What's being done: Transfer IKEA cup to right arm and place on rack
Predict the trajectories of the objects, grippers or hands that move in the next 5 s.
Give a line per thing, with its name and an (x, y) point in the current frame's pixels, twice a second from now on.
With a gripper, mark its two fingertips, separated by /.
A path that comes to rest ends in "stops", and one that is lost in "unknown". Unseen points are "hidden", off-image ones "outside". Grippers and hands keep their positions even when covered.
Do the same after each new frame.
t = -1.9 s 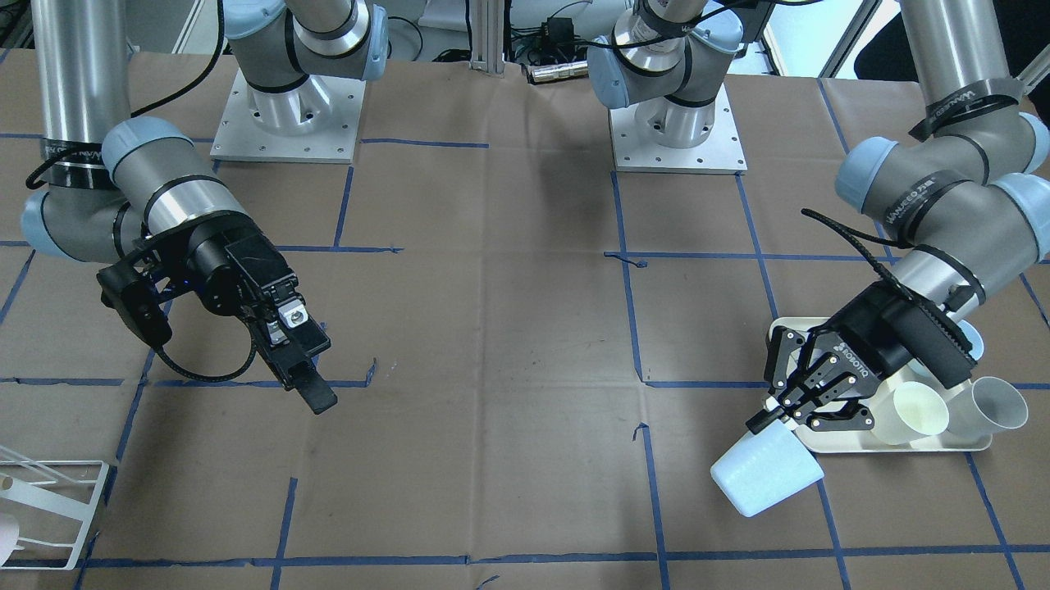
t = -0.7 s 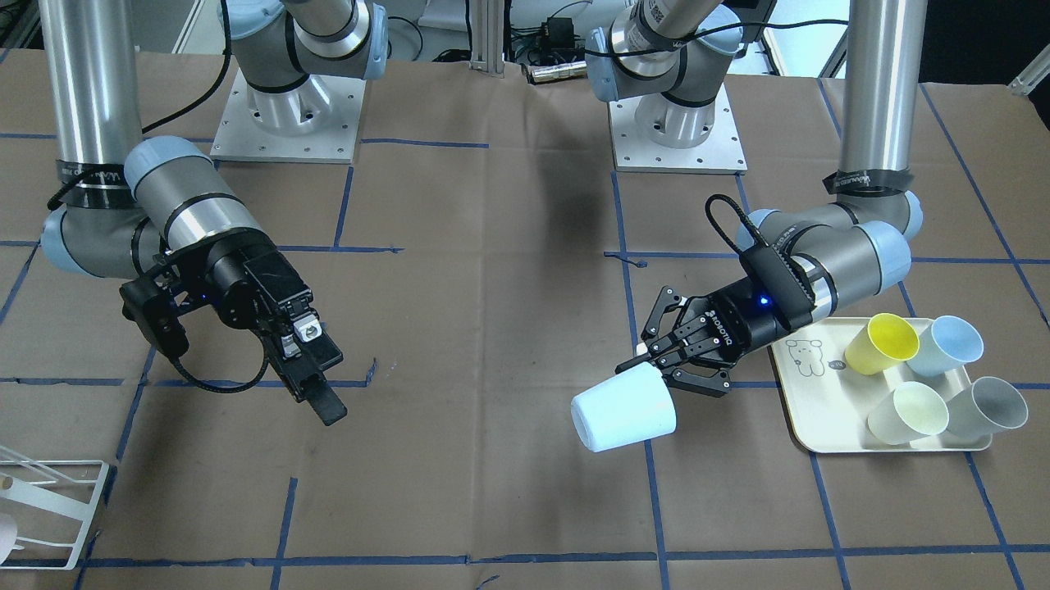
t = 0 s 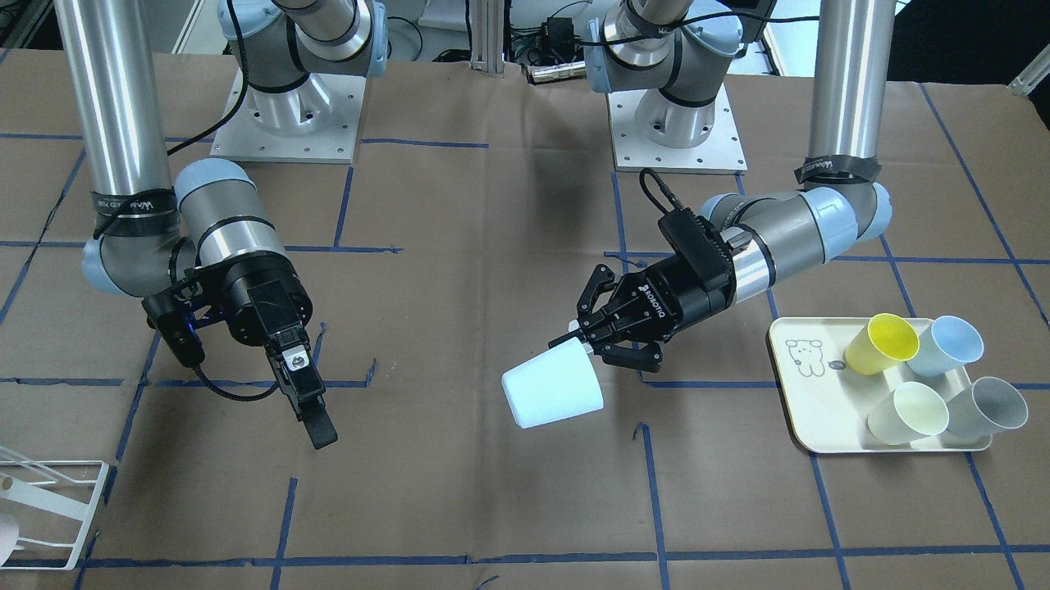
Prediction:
pale blue plastic cup: (553, 385) (521, 379) (502, 370) (487, 362) (488, 357) stops
robot's left gripper: (551, 354)/(550, 352) (518, 348)/(517, 346) (495, 343)/(494, 341) (488, 329)/(487, 327) (487, 323)/(486, 321) stops
robot's right gripper: (312, 398)/(328, 442) (341, 400)/(355, 439) (338, 403)/(359, 437) (356, 416)/(374, 443) (409, 393)/(421, 419) (410, 390)/(425, 412) (431, 380)/(447, 402) (456, 370)/(470, 393) (467, 367)/(480, 391) stops

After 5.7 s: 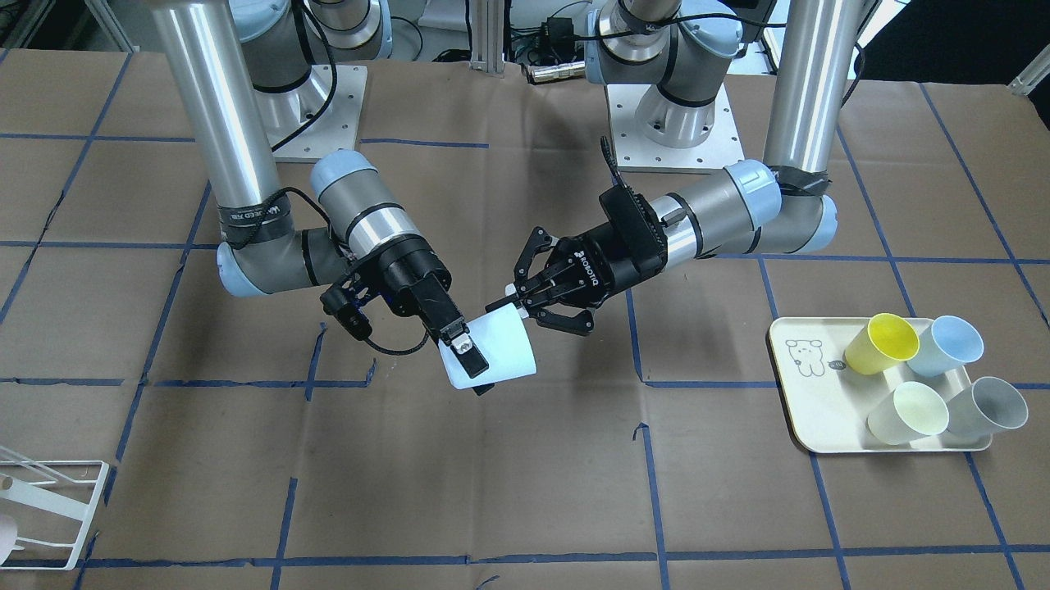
pale blue plastic cup: (487, 347) (488, 344) (470, 350) (436, 363) (364, 379) (262, 396) (154, 381) (56, 373) (21, 439) (2, 477) hidden
robot's left gripper: (487, 318)/(487, 316) (493, 327)/(484, 308) (551, 356)/(511, 284) (635, 378)/(586, 306) (687, 416)/(633, 351) (724, 462)/(661, 417) (716, 452)/(642, 434) (740, 391)/(667, 388) (760, 318)/(687, 320) (760, 270)/(687, 272) (754, 248)/(681, 248)
robot's right gripper: (482, 373)/(489, 391) (485, 374)/(491, 390) (485, 374)/(491, 390) (455, 386)/(463, 403) (369, 407)/(366, 436) (274, 406)/(249, 449) (175, 374)/(132, 426) (71, 358)/(18, 409) outside outside outside

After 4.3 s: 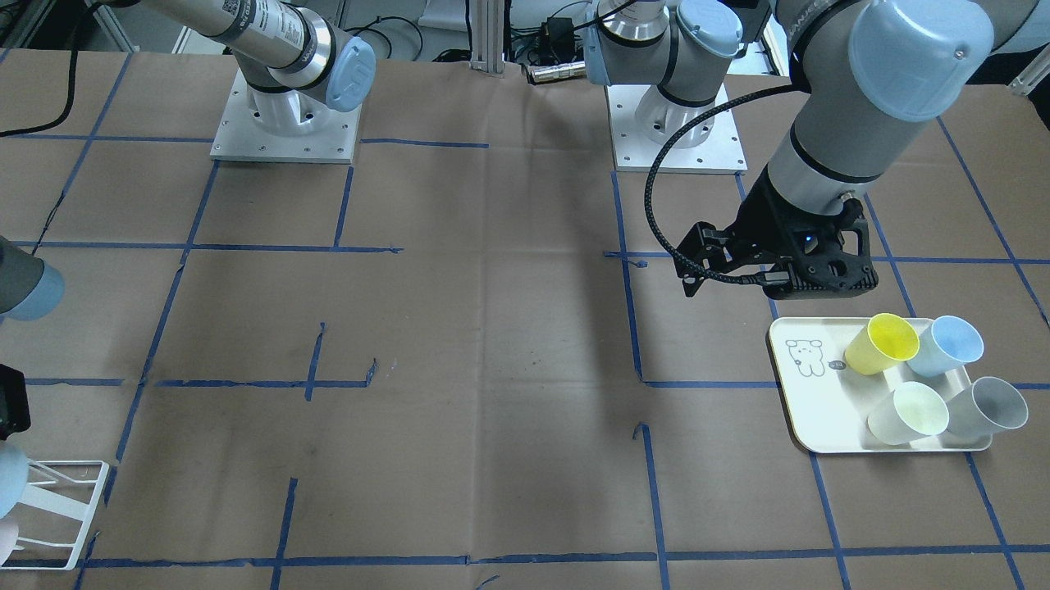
robot's left gripper: (763, 288)/(690, 290) (757, 255)/(683, 257) (749, 242)/(676, 241) (750, 237)/(677, 236) stops

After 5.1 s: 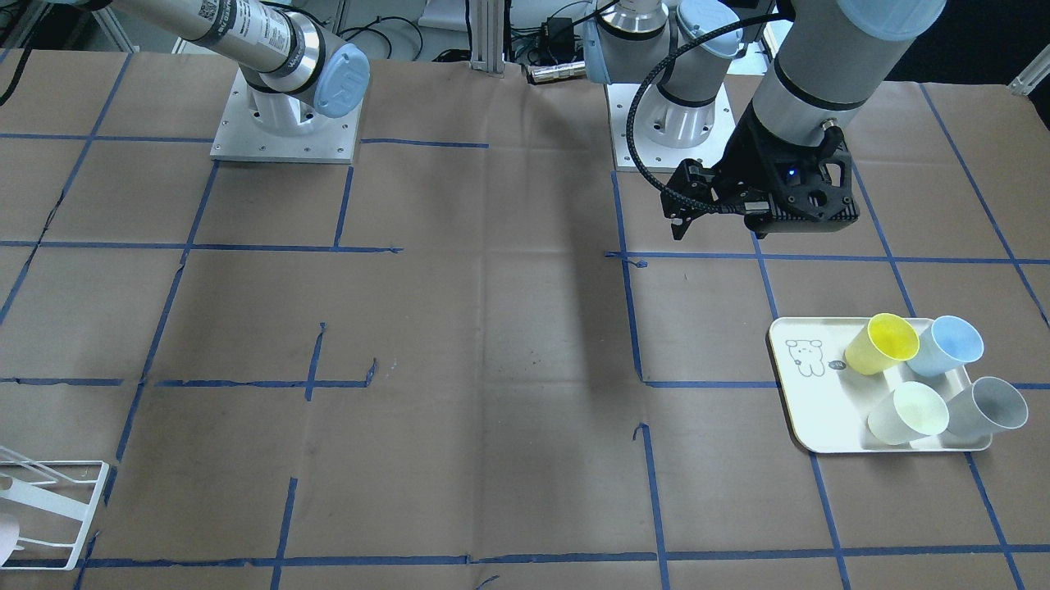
robot's right gripper: outside outside outside (44, 409)/outside (215, 317)/(116, 323) (310, 234)/(221, 235) (320, 180)/(238, 176) (322, 174)/(242, 170) (323, 173)/(243, 169) (323, 176)/(244, 172) (324, 182)/(245, 178)

